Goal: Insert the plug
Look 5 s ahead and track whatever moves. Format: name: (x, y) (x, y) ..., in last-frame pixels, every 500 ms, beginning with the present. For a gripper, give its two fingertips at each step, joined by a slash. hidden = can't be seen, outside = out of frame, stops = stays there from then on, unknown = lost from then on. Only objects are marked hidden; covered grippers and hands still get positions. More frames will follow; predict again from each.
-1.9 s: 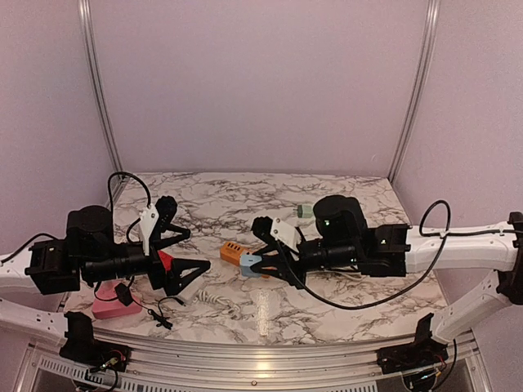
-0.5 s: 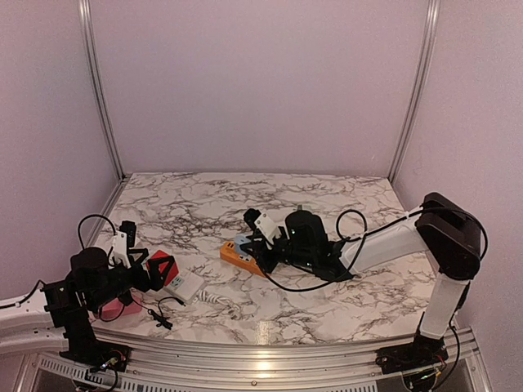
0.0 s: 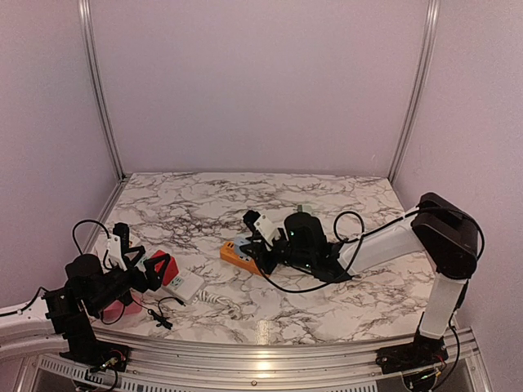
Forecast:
blue plug adapter: (242, 247) (244, 252) (244, 252) (244, 252) (244, 252) (243, 253) (243, 254) (244, 255) (233, 249) (223, 242) (208, 237)
orange power strip: (247, 259) (247, 259) (247, 259) (247, 259) (247, 259) (246, 259) (245, 260) (245, 260) (236, 254) (226, 248) (211, 244)
robot's right gripper: (242, 247)/(246, 243) (245, 253)/(248, 249) (245, 252)/(248, 248) (245, 252)/(248, 248) (246, 251)/(249, 247) (244, 255)/(247, 251) (244, 256)/(247, 252) (244, 256)/(247, 253) (241, 255)/(244, 251) (230, 245)/(233, 242) (200, 236)/(204, 234)

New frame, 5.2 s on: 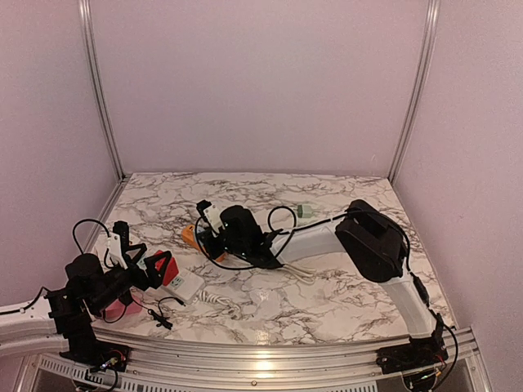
green plug adapter: (305, 212) (305, 212) (305, 212) (305, 212) hidden (304, 212) (303, 212) (302, 213) (300, 216) (276, 222) (249, 244)
robot's left gripper: (145, 246)/(170, 254) (145, 246)/(170, 254) (145, 246)/(170, 254) (145, 246)/(170, 254) (146, 248)/(171, 256) (147, 249)/(172, 257) (147, 249)/(172, 257) (147, 249)/(172, 257) (147, 249)/(172, 257) (156, 252)/(179, 262) (181, 241)/(196, 254)
robot's right gripper: (200, 237)/(204, 234) (200, 238)/(205, 234) (198, 244)/(209, 235) (228, 206)/(250, 196) (297, 203)/(320, 206) (305, 209)/(326, 212) (297, 206)/(318, 209) (299, 211)/(314, 213) (301, 218)/(312, 217) (271, 219)/(282, 212) (244, 255)/(253, 240)

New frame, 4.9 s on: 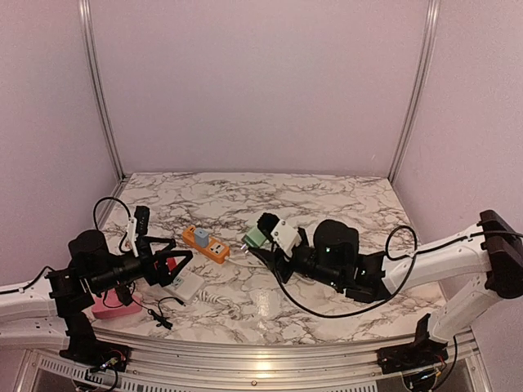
green plug adapter: (255, 238) (232, 259) (221, 267) (220, 267) (220, 269) (216, 274) (217, 281) (216, 282) (215, 284) (217, 277) (207, 247)
robot's left gripper: (175, 242)/(191, 254) (202, 255)/(212, 272) (213, 266)/(218, 280) (217, 269)/(218, 273) (214, 270)/(215, 276) (211, 274)/(211, 280) (212, 279)/(211, 285) (212, 280)/(211, 287) (212, 281)/(211, 288) (206, 261)/(206, 290) (166, 238)/(186, 248)
robot's right gripper: (250, 247)/(260, 234) (225, 276)/(233, 259) (218, 280)/(225, 262) (217, 282)/(224, 265) (211, 294)/(227, 257) (225, 277)/(237, 244) (221, 295)/(226, 272) (219, 290)/(222, 273) (215, 286)/(215, 282) (218, 279)/(219, 275) (205, 244)/(208, 240)

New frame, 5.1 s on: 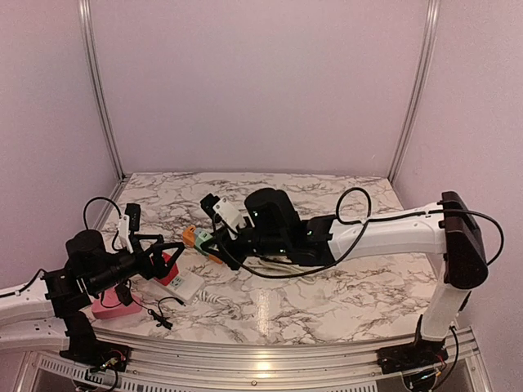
robot's left gripper: (163, 238)/(183, 246) (155, 252)/(177, 259) (150, 249)/(172, 256) (151, 249)/(173, 255) (151, 249)/(173, 256) (150, 248)/(172, 254) (150, 247)/(172, 254) stops
robot's right gripper: (204, 244)/(208, 240) (215, 241)/(218, 237) (214, 244)/(218, 240) (213, 245)/(217, 241) (213, 246)/(216, 242) (209, 242)/(212, 238) (209, 243)/(212, 239) (209, 245)/(213, 242) (203, 253)/(208, 250) stops

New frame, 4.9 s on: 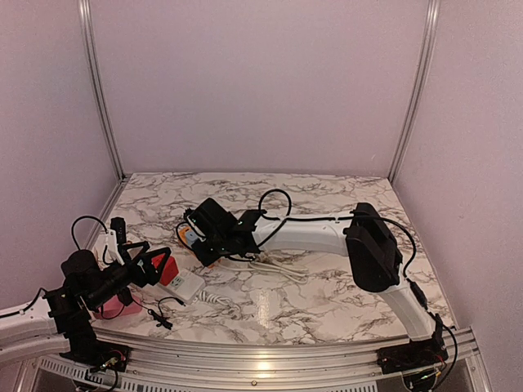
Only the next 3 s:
robot's left gripper: (147, 244)/(169, 250) (148, 245)/(169, 251) (148, 245)/(170, 251) (148, 245)/(170, 251) (149, 246)/(170, 252) (154, 221)/(180, 223) (145, 212)/(174, 217)
robot's right gripper: (201, 253)/(206, 250) (201, 253)/(206, 249) (206, 260)/(215, 253) (208, 265)/(229, 248) (243, 260)/(268, 235) (295, 229)/(326, 208) (337, 200)/(373, 190)

